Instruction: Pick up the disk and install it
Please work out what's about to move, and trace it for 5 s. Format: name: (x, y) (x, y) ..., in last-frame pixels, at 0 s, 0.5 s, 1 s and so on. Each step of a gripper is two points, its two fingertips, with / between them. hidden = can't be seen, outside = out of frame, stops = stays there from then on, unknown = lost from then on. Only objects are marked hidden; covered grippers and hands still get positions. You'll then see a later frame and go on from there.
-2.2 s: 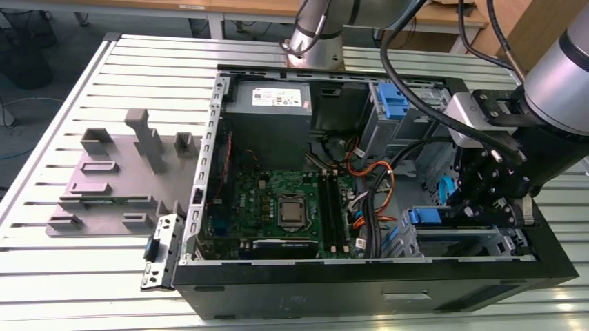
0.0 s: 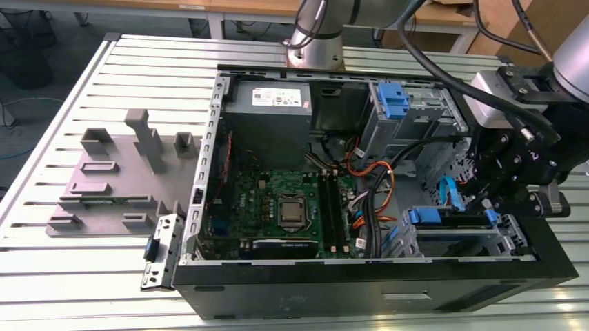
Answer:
black robot gripper: (459, 191)/(467, 207) (462, 190)/(470, 206) (465, 189)/(473, 205) (467, 188)/(476, 204) (467, 188)/(476, 204) (468, 187)/(477, 203) stops

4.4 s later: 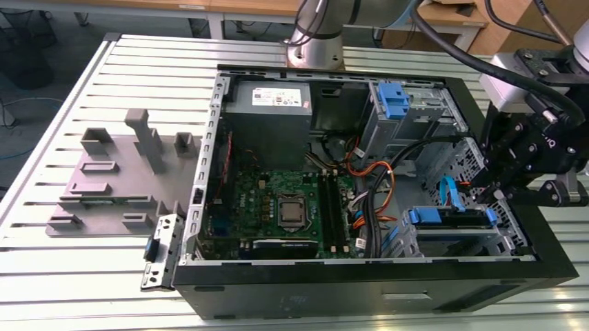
black robot gripper: (469, 183)/(478, 199) (469, 183)/(478, 199) (470, 183)/(478, 198) (472, 182)/(481, 197) (474, 182)/(482, 197) (475, 182)/(484, 197) (477, 182)/(485, 197) (478, 182)/(485, 196) stops

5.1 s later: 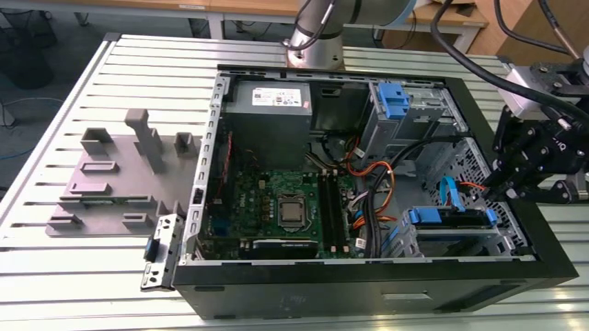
black robot gripper: (482, 184)/(486, 197) (482, 184)/(486, 197) (481, 188)/(484, 197) (478, 192)/(481, 197) (477, 193)/(480, 198) (477, 193)/(480, 198) (475, 194)/(478, 198) (473, 195)/(477, 199) (472, 198)/(475, 202) (470, 201)/(474, 205) (471, 205)/(475, 209)

